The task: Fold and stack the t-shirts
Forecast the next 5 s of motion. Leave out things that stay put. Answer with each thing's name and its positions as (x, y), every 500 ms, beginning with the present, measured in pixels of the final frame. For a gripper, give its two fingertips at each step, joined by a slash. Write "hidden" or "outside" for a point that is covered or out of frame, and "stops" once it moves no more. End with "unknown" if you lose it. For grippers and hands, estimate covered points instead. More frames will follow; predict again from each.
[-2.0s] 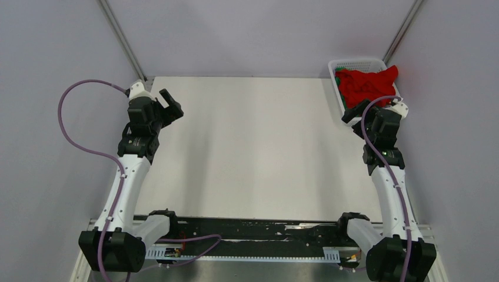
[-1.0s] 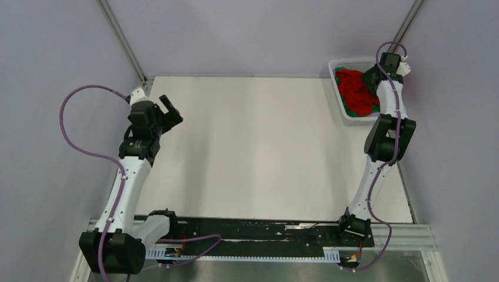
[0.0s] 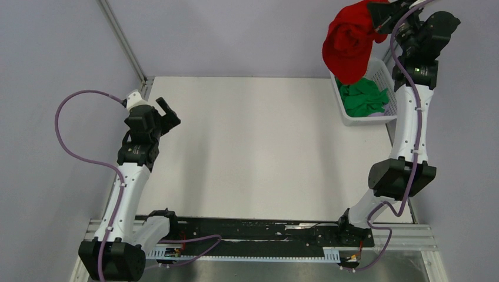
red t-shirt: (351, 40) (262, 115) (262, 156) (262, 156) (261, 158) (259, 160) (258, 160) (258, 158) (238, 127) (249, 99) (249, 69)
robot's left gripper: (153, 125)/(173, 112) (153, 127)/(173, 114) (178, 140)/(197, 131) (211, 175)/(230, 172) (223, 171)/(226, 170) (218, 174)/(218, 174) (219, 171)/(219, 171) (217, 167)/(217, 167) (193, 117)/(193, 117) (156, 64)/(156, 64) (158, 13)/(158, 13)
robot's right gripper: (370, 3)/(371, 3) (287, 65)/(288, 65) (308, 110)/(326, 116) (262, 123)/(281, 117) (284, 127)/(305, 126) (291, 129)/(307, 131) (281, 135)/(293, 135) (288, 133)/(289, 133) (331, 90)/(332, 91) (361, 33)/(363, 33) outside

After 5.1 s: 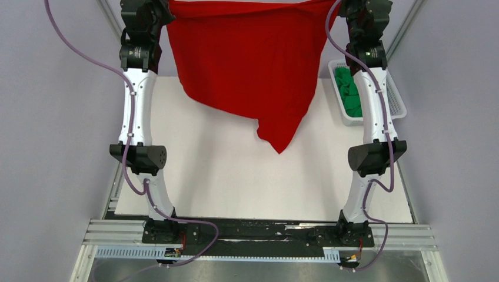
red t-shirt: (249, 61) (247, 70) (250, 119) (252, 140) (254, 146) (257, 162) (256, 167) (256, 167) (255, 168) (252, 171) (252, 171)
robot's left gripper: outside (168, 38)/(168, 38) (181, 161)/(185, 158) (176, 147)/(194, 134) (196, 146)/(211, 134) (190, 167)/(207, 156) (193, 131)/(209, 120) (192, 139)/(208, 129) stops
robot's right gripper: outside (346, 42)/(347, 42) (315, 155)/(319, 157) (291, 132)/(312, 139) (288, 139)/(308, 145) (288, 171)/(311, 178) (289, 99)/(306, 100) (294, 109)/(300, 108) (289, 113)/(290, 113) (265, 166)/(276, 155) (262, 146)/(274, 140)

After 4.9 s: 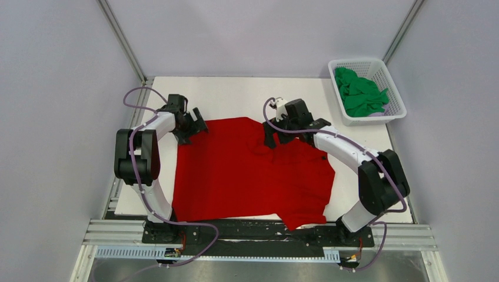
red t-shirt: (252, 171) (252, 171) (252, 170) (253, 166) (253, 161) (253, 161) (252, 155) (251, 142) stops
robot's left gripper: (192, 142)/(208, 132) (191, 143)/(207, 133) (191, 143)/(207, 133) (192, 135)/(208, 125) (192, 130)/(208, 120) (190, 132)/(207, 123) (192, 119)/(208, 110) (194, 106)/(208, 96) (174, 125)/(191, 115) (164, 183)/(178, 170) (170, 174)/(174, 168)
robot's right gripper: (264, 144)/(279, 136) (263, 151)/(271, 147) (271, 144)/(272, 144) (297, 100)/(298, 99) (293, 95)/(314, 94) (277, 106)/(295, 107) (284, 98)/(303, 100) (289, 85)/(306, 89) (285, 92)/(306, 91) (274, 148)/(295, 144) (274, 172)/(294, 166)

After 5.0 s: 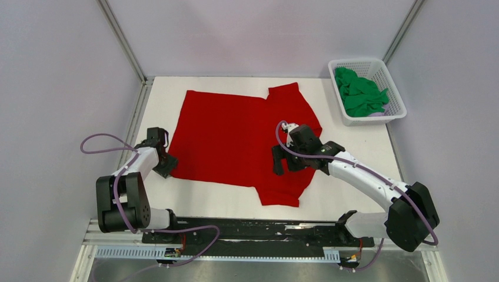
red t-shirt: (249, 141) (249, 141) (249, 141) (249, 141) (250, 136) (250, 130) (250, 126) (250, 126) (250, 126) (250, 126) (253, 130)
robot's left gripper: (169, 175)/(174, 168) (172, 170)/(172, 170) (173, 171)/(173, 171) (174, 174)/(174, 174) (174, 170)/(174, 170) (176, 146)/(176, 146) (178, 132)/(178, 131) (174, 125)/(185, 109) (184, 144)/(198, 130) (183, 143)/(198, 129) (186, 134)/(200, 121)
robot's right gripper: (274, 171)/(294, 165) (269, 195)/(285, 187) (274, 209)/(289, 201) (280, 207)/(282, 206) (282, 189)/(282, 189) (284, 154)/(285, 154) (290, 134)/(291, 134) (285, 115)/(306, 114) (265, 139)/(285, 138) (255, 120)/(274, 122) (272, 126)/(292, 131)

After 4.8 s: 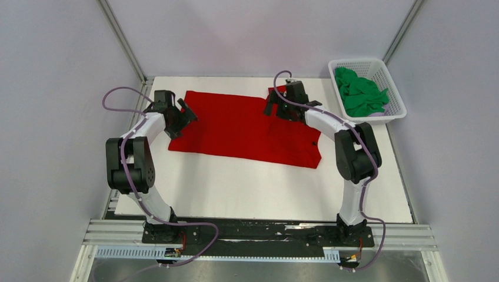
red t-shirt: (250, 126) (256, 136) (260, 145) (261, 150) (261, 150) (261, 150) (261, 150) (261, 150) (261, 150) (261, 150) (259, 153)
robot's left gripper: (183, 134)/(197, 120) (188, 137)/(202, 124) (193, 165)/(209, 152) (181, 125)/(198, 114) (182, 117)/(194, 111) (187, 120)/(192, 117) (193, 121)/(193, 121) (193, 122)/(193, 122) (193, 123)/(193, 123) (192, 120)/(192, 120) (193, 126)/(193, 126)
robot's right gripper: (264, 113)/(283, 117) (283, 145)/(303, 151) (302, 161)/(322, 170) (292, 116)/(312, 122) (284, 96)/(304, 99) (284, 94)/(303, 97) (284, 95)/(303, 97) (283, 99)/(298, 99) (289, 101)/(292, 101) (289, 103)/(290, 103) (294, 109)/(295, 109)

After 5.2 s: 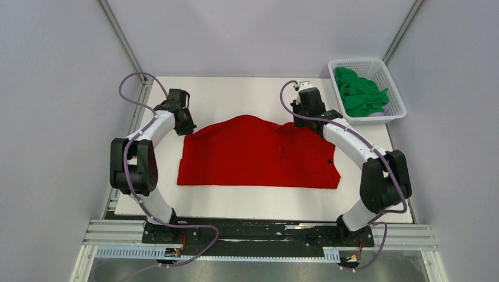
red t-shirt: (258, 155) (258, 161) (258, 162) (258, 162) (258, 161) (257, 146) (263, 138) stops
robot's left gripper: (191, 132)/(191, 132) (185, 129)/(185, 129) (185, 140)/(185, 139) (167, 144)/(186, 133) (206, 149)/(224, 142) (222, 161)/(240, 157) (249, 172)/(266, 172) (223, 175)/(243, 175) (222, 191)/(232, 191) (234, 189)/(234, 189) (234, 189)/(234, 189)
robot's right gripper: (296, 120)/(297, 120) (303, 133)/(304, 133) (303, 148)/(304, 148) (293, 161)/(316, 163) (294, 164)/(314, 176) (288, 110)/(305, 119) (272, 88)/(286, 90) (278, 114)/(297, 115) (269, 193)/(284, 189) (273, 202)/(282, 201) (277, 197)/(277, 197)

